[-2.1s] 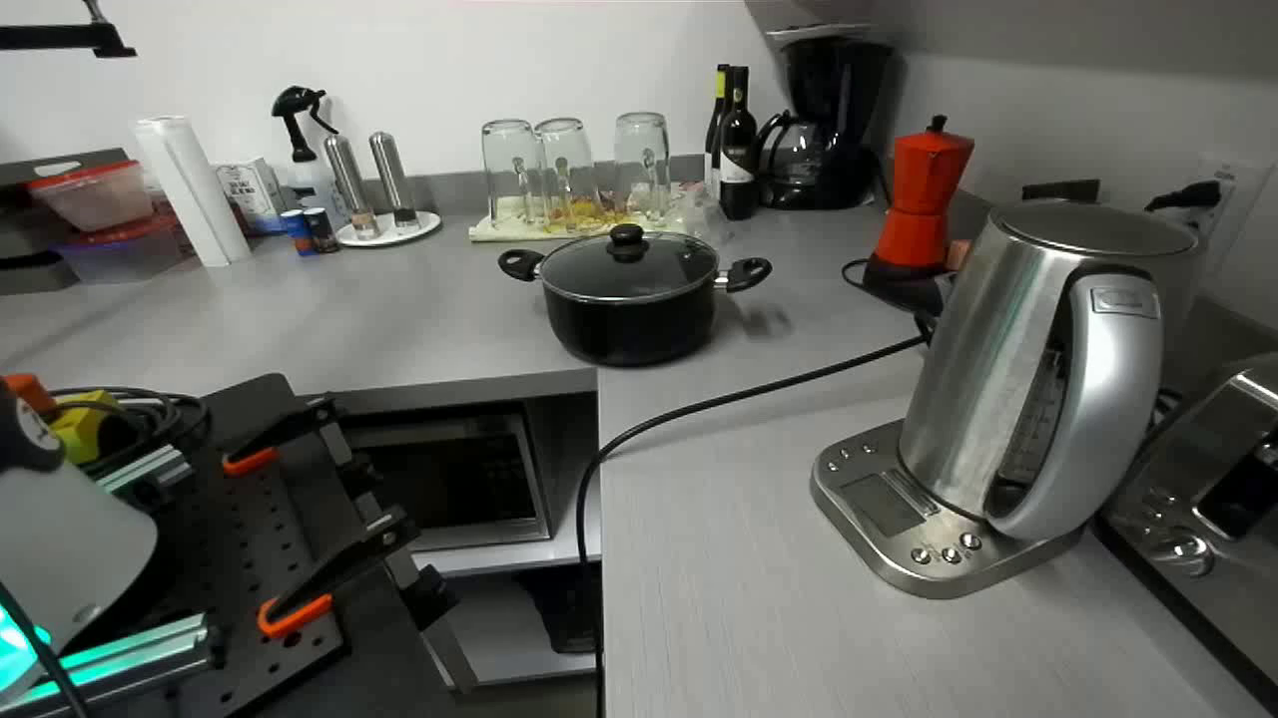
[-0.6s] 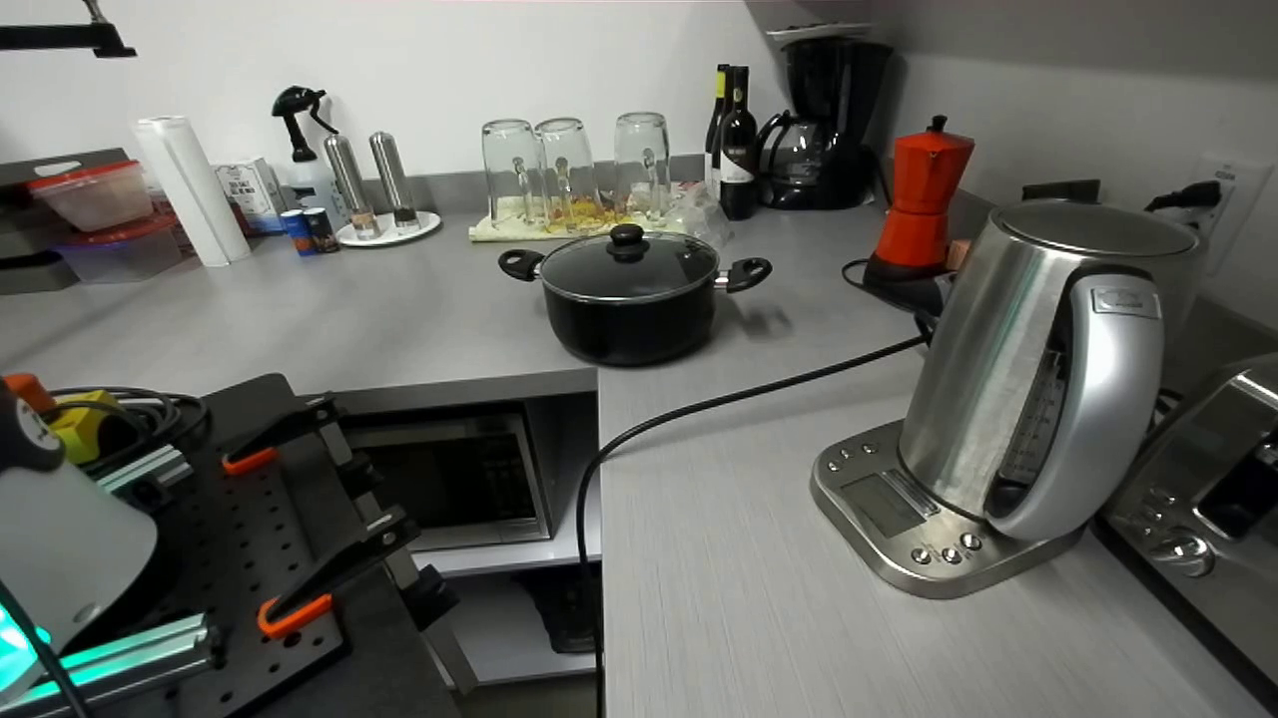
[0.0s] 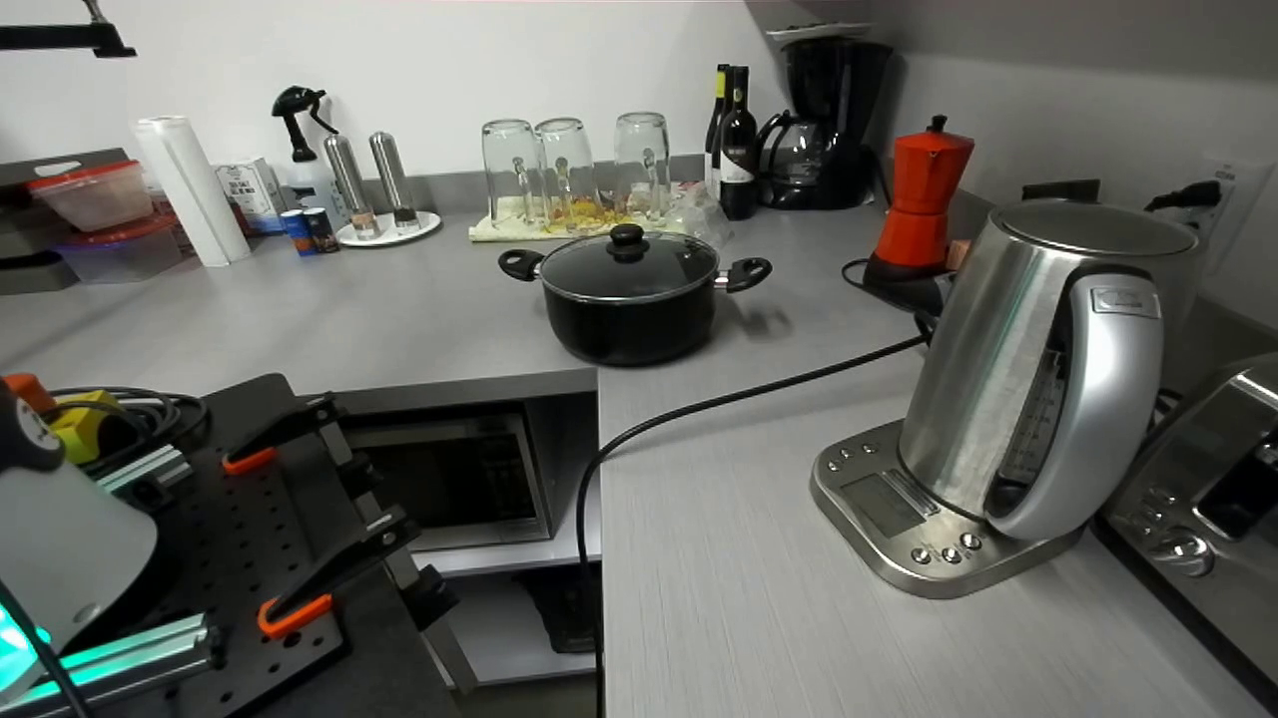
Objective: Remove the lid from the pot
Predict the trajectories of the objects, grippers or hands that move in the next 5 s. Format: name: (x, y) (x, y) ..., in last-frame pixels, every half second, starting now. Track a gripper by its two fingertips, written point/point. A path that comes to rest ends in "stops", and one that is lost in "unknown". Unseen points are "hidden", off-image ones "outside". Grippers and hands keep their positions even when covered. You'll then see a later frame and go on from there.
gripper: outside (470, 26)/(416, 39) (553, 87)/(493, 99) (602, 130)/(537, 138) (628, 160)/(560, 165) (638, 191)/(571, 193) (643, 219)/(578, 219) (649, 231)/(585, 230) (651, 236)/(588, 235) (642, 244)/(609, 244) (641, 244)/(608, 244)

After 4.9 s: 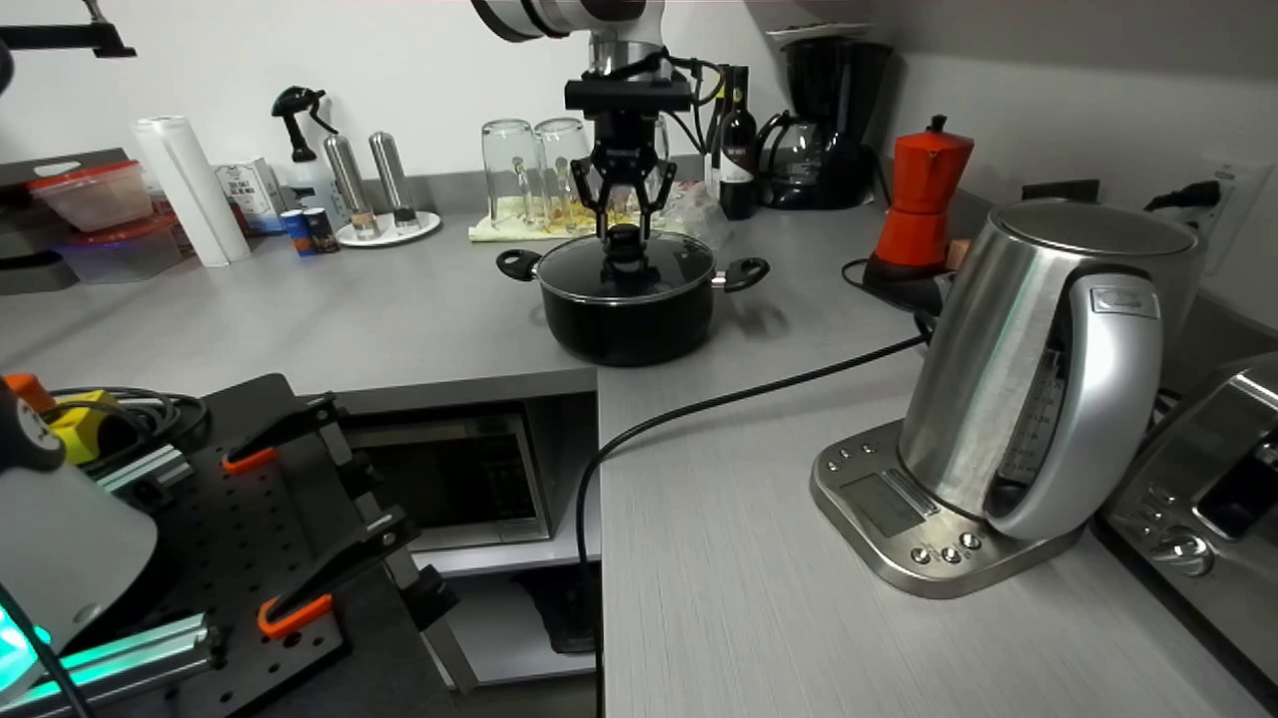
glass pot lid with black knob: (625, 263) (612, 248) (574, 235) (515, 241) (439, 250) (372, 274) (341, 294) (341, 308) (344, 321) (348, 332) (355, 323)
gripper: (641, 244)/(609, 244) (628, 228)/(595, 228) (594, 207)/(560, 208) (532, 220)/(496, 221) (457, 219)/(421, 223) (393, 243)/(356, 249) (363, 265)/(326, 272) (365, 266)/(331, 274) (370, 290)/(336, 297) (375, 306)/(343, 312) (381, 296)/(352, 303)

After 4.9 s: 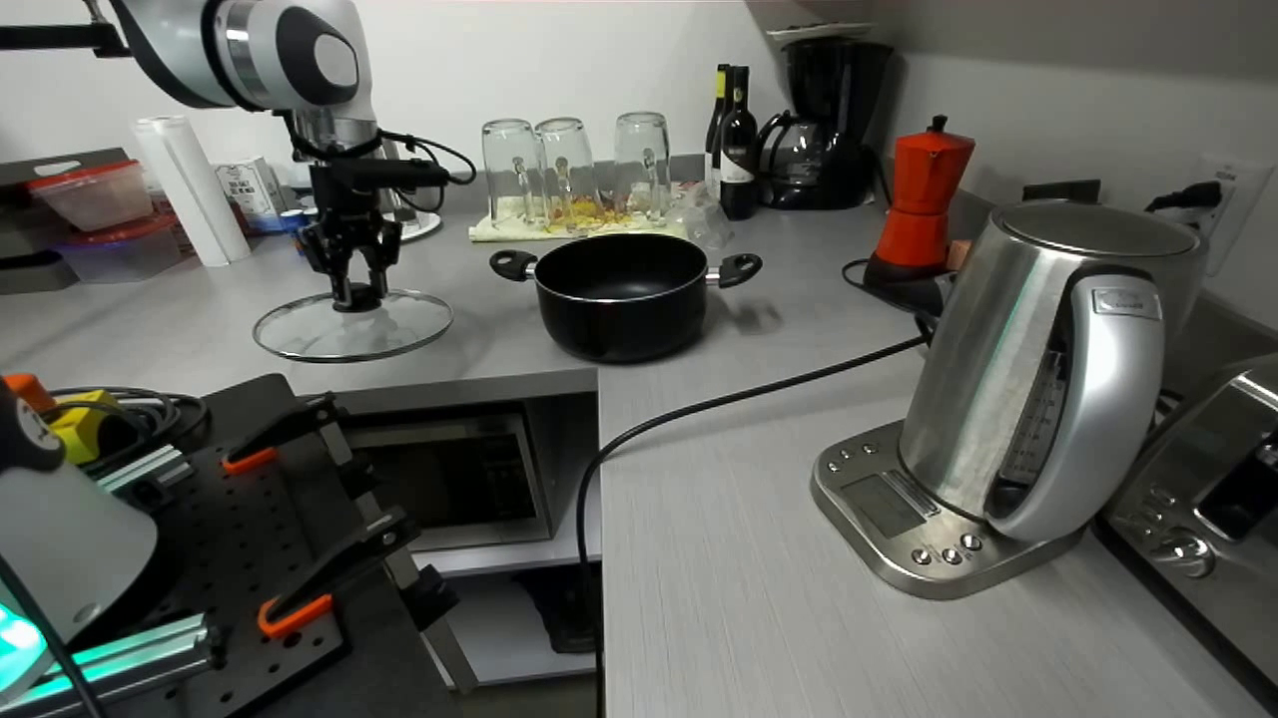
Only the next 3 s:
glass pot lid with black knob: (353, 323) (365, 326) (395, 335) (409, 338) stops
gripper: (380, 297)/(350, 304) (390, 300)/(365, 307) (414, 309)/(391, 316) (432, 318)/(410, 324) (440, 329)/(418, 335) (437, 303)/(396, 315) (413, 272)/(370, 289)

